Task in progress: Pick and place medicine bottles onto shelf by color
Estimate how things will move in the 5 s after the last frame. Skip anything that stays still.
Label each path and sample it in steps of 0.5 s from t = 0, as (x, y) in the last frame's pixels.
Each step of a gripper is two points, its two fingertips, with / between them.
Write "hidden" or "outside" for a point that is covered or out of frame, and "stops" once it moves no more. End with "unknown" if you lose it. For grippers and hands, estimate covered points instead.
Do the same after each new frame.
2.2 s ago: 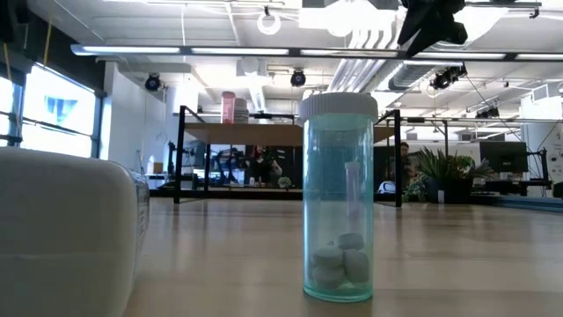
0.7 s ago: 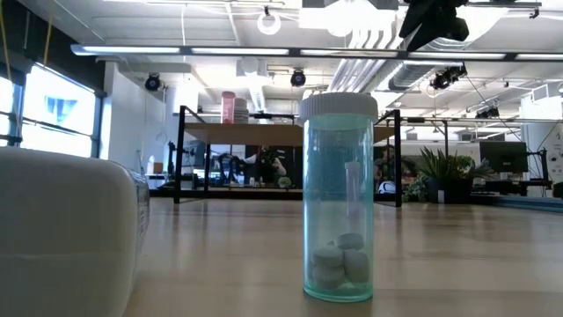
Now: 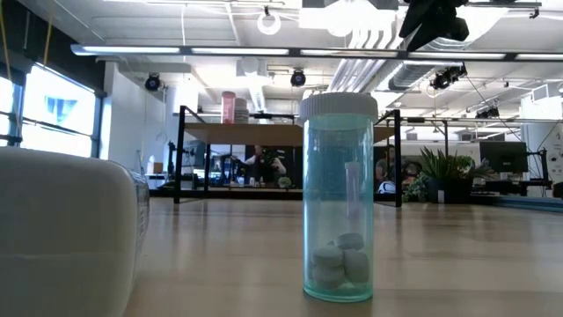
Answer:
teal pill bottle: hidden hidden (68, 96) (114, 83) (168, 65) (193, 52) (201, 57) (209, 76) (210, 88) (211, 100) (211, 110)
robot's left gripper: outside outside (30, 124)/(22, 118) (135, 82)/(135, 73) (179, 59)/(180, 52) (198, 52)/(202, 48) (197, 48)/(203, 45) (211, 79)/(217, 77) (209, 103)/(214, 101) (210, 105)/(215, 104) (210, 110)/(215, 109)

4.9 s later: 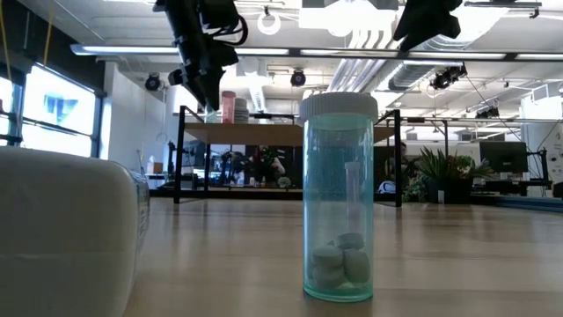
robot's left gripper: (210, 110)/(215, 109) (210, 110)/(215, 109) (208, 111)/(218, 108) (210, 104)/(221, 101) (205, 75)/(217, 71) (204, 60)/(213, 49) (191, 61)/(197, 42) (176, 36)/(174, 4) (171, 30)/outside stops
robot's right gripper: (395, 42)/(401, 52) (395, 42)/(401, 52) (395, 42)/(401, 52) (395, 42)/(401, 52) (399, 39)/(404, 51) (424, 43)/(430, 55) (433, 43)/(441, 56) (390, 55)/(401, 71) (360, 111)/(381, 127) (346, 156)/(370, 163) (352, 181)/(370, 182)

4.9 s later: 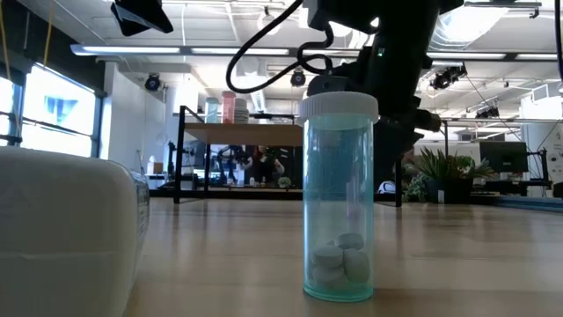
purple pill bottle: (353, 191) (354, 191) (352, 161) (328, 84) (311, 55) (316, 48) (333, 77) (334, 96) hidden (351, 91) (365, 103)
robot's left gripper: (172, 31)/outside (172, 31)/outside (174, 33)/(170, 1) (188, 49)/(191, 24) (196, 60)/(203, 40) (199, 66)/(208, 48) (199, 66)/(209, 48) (202, 70)/(212, 52) (203, 76)/(214, 58) stops
robot's right gripper: (351, 181)/(372, 183) (358, 182)/(369, 183) (354, 149)/(365, 154) (325, 79)/(333, 88) (310, 47)/(316, 56) (317, 40)/(320, 46) (336, 74)/(339, 77) (336, 93)/(337, 95) (339, 87)/(340, 88) (355, 84)/(357, 85) (366, 99)/(369, 100)

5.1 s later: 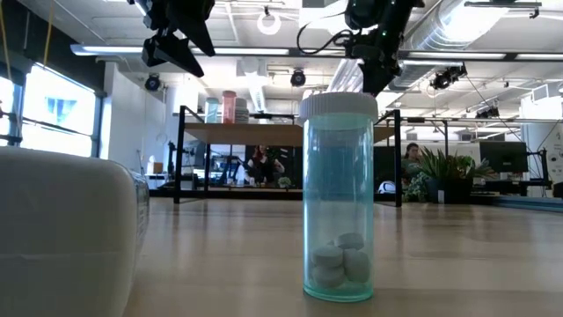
robot's left gripper: (203, 76)/(214, 58) (203, 76)/(214, 58) (203, 76)/(214, 58) (203, 76)/(214, 58) (203, 76)/(214, 58) (203, 75)/(213, 57) (190, 69)/(195, 48) (176, 52)/(175, 25) (165, 27)/outside outside outside
robot's right gripper: (365, 102)/(368, 103) (363, 116)/(367, 117) (364, 118)/(368, 119) (363, 119)/(370, 120) (361, 113)/(368, 115) (356, 92)/(364, 94) (364, 81)/(372, 84) (358, 54)/(368, 61) (377, 58)/(387, 63) (405, 58)/(418, 68) outside

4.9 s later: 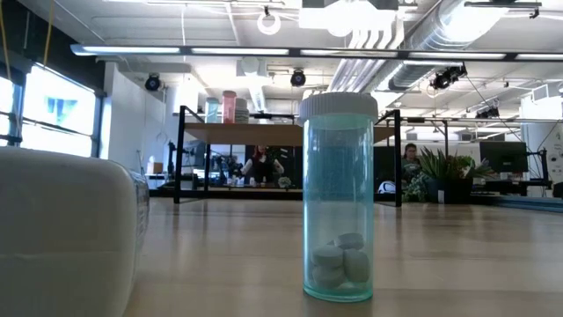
white medicine bottle: hidden hidden hidden hidden hidden hidden hidden hidden (194, 41) (206, 42) (226, 44)
robot's left gripper: outside outside outside (31, 42)/outside (9, 95)/outside outside outside (20, 139)/outside (175, 51)/(167, 33) (227, 30)/(227, 20) (242, 28)/(244, 24)
robot's right gripper: outside/(361, 2) outside outside outside outside outside outside outside outside outside outside/(320, 1)

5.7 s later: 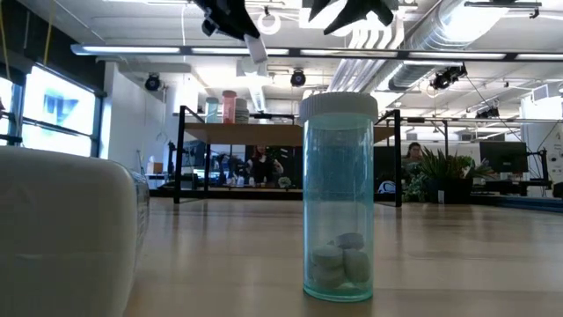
white medicine bottle: (255, 47) (260, 77) (264, 107) (264, 110) stops
robot's left gripper: (253, 41)/(257, 37) (261, 71)/(267, 68) (262, 100)/(268, 97) (261, 108)/(267, 105) (259, 108)/(268, 105) (261, 92)/(271, 87) (262, 66)/(269, 55) (248, 72)/(252, 58) (223, 64)/(224, 45) (207, 46)/(205, 23) (197, 26)/outside
robot's right gripper: (309, 23)/(323, 33) (310, 36)/(324, 45) (313, 40)/(327, 49) (313, 41)/(327, 49) (315, 41)/(329, 49) (327, 29)/(341, 40) (347, 30)/(361, 42) (367, 38)/(382, 50) (407, 47)/(424, 56) (469, 28)/(489, 39) outside

